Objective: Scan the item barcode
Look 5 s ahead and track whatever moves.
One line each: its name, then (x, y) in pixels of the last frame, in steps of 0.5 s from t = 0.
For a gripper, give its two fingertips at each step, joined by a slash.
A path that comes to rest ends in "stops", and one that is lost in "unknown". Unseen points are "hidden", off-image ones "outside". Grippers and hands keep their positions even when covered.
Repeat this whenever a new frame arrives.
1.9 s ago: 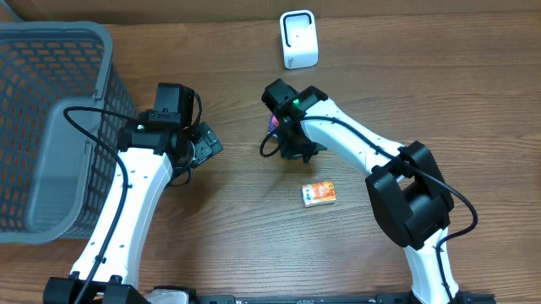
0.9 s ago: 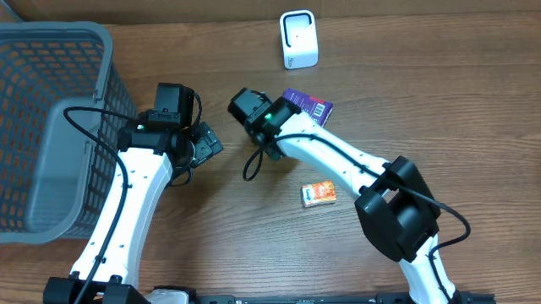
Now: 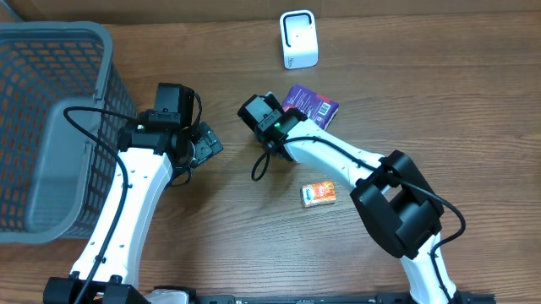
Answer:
purple and pink Carefree pack: (309, 110) (314, 110) (283, 92) (276, 116) (283, 136) (295, 134) (296, 131) (298, 109) (302, 31) (298, 19) (325, 20)
robot's right gripper: (291, 135)/(305, 123) (302, 128)/(303, 127) (276, 90)/(276, 90) (273, 112)/(273, 112) (316, 122)/(328, 129) (316, 107)/(340, 112) (304, 133)/(322, 136) (313, 104)/(313, 104) (324, 28)/(324, 28) (316, 24)/(316, 24) (348, 23)/(348, 23)

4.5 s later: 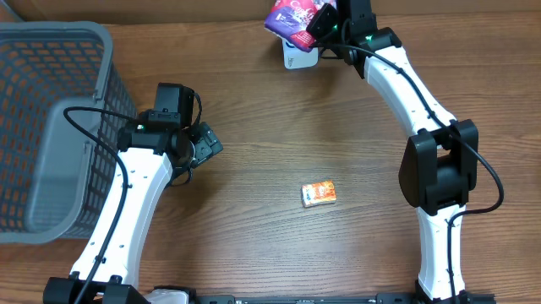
purple and pink Carefree pack: (298, 19) (325, 20) (427, 19) hidden hidden (539, 100) (539, 100) hidden (539, 100) stops
robot's right gripper: (316, 24)/(316, 24) (348, 23)/(348, 23) outside outside outside (517, 57)/(524, 88) (404, 81)/(423, 105) (408, 112)/(442, 134) (357, 164)/(381, 198) (317, 188)/(335, 213) (312, 203)/(325, 222)

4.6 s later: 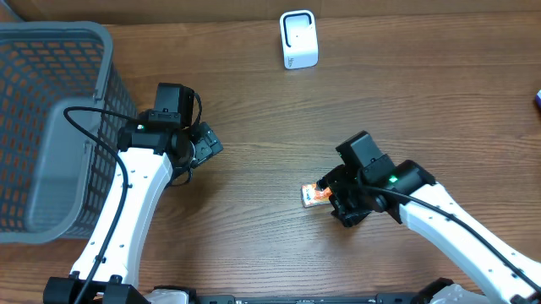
small orange tissue pack: (319, 193) (323, 188) (327, 182) (330, 177) (332, 174) (335, 168) (333, 147) (324, 128) (327, 112) (325, 107) (318, 107)
robot's right gripper: (318, 191)/(333, 213) (312, 204)/(325, 224) (318, 195)/(327, 209) (327, 180)/(334, 194) (331, 174)/(338, 187) (338, 177)/(338, 177) (342, 149)/(342, 149) (301, 143)/(301, 143) (332, 112)/(332, 112) (328, 107)/(328, 107) (323, 110)/(323, 110)

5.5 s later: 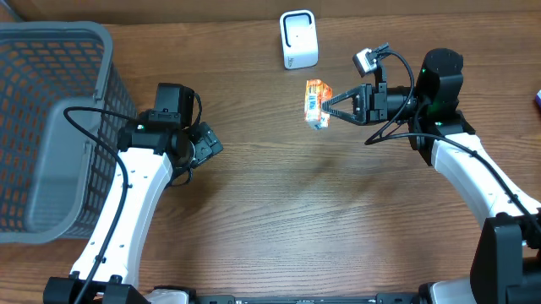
small orange tissue pack: (318, 104) (316, 104) (315, 110) (314, 119) hidden hidden (319, 8) (383, 6) (447, 4) (527, 82) (527, 142)
robot's right gripper: (323, 108)/(323, 108) (323, 107)/(323, 107) (313, 109)/(313, 109) (339, 145)/(339, 145) (358, 77)/(358, 77) (329, 29)/(329, 29) (309, 17)/(309, 16) (312, 8)/(312, 8) (457, 6)/(457, 6) (528, 86)/(529, 86) outside

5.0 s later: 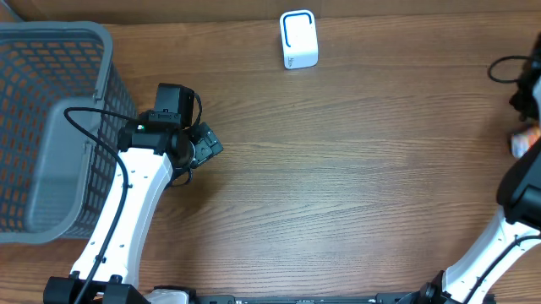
robot's right gripper: outside (526, 94)/outside (532, 48)/outside (465, 131)/(512, 162) (458, 152)/(504, 183) (442, 155)/(488, 181) (407, 168)/(449, 172) (400, 171)/(441, 165) (399, 172)/(440, 168) (410, 169)/(451, 170) (410, 169)/(451, 170)

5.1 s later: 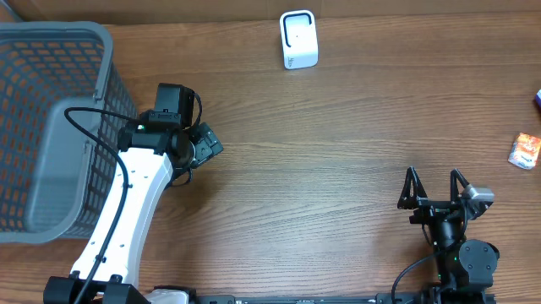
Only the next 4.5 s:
robot's left gripper: (174, 172)/(210, 148) (174, 172)/(210, 148) (174, 172)/(210, 148) (173, 172)/(210, 147) (148, 180)/(185, 153) (145, 143)/(190, 129) (172, 169)/(216, 173) (160, 172)/(203, 170) (162, 179)/(205, 178) (161, 178)/(206, 178)

